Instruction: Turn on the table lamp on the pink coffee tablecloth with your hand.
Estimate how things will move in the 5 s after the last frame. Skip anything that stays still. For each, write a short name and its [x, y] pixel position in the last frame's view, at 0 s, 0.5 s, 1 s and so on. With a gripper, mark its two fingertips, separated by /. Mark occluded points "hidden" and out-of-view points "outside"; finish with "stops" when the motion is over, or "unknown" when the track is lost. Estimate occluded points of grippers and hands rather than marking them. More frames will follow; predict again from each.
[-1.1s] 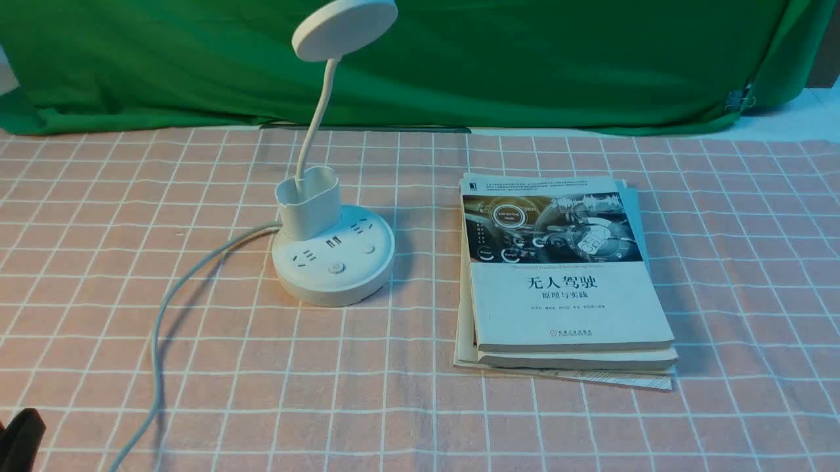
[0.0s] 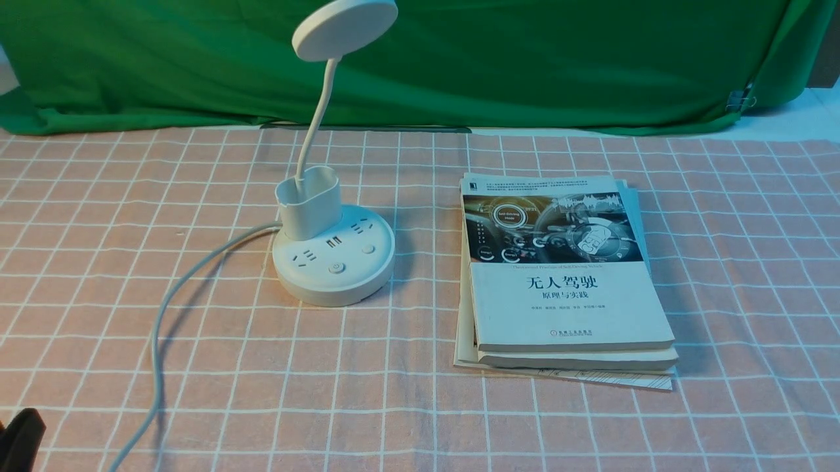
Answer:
robot's left gripper: outside/[34, 410] outside outside [197, 277]/[197, 277] [372, 252]/[372, 252] [382, 219]/[382, 219] [380, 230]/[380, 230] [379, 249]/[379, 249] [379, 236]/[379, 236] [380, 222]/[380, 222] [381, 229]/[381, 229]

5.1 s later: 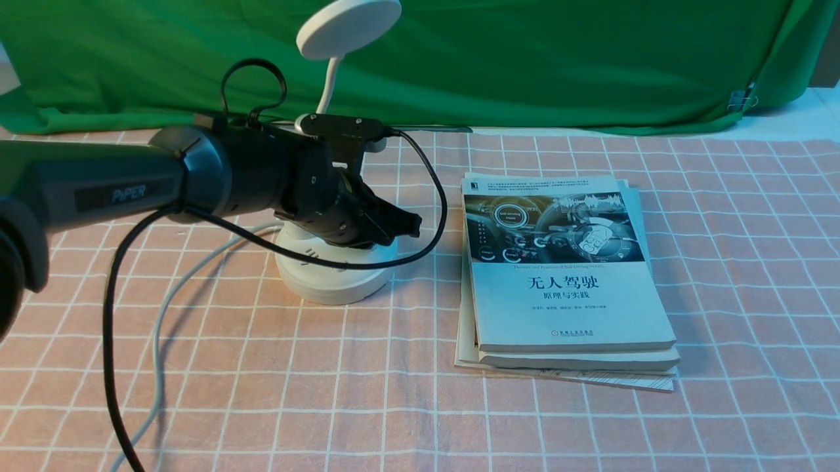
robot's left gripper: [381, 228]/[381, 228] [379, 221]/[379, 221] [379, 234]/[379, 234] [346, 271]/[346, 271] [175, 265]/[175, 265] [70, 345]/[70, 345] outside [12, 412]/[16, 412] [4, 421]/[8, 421] stops

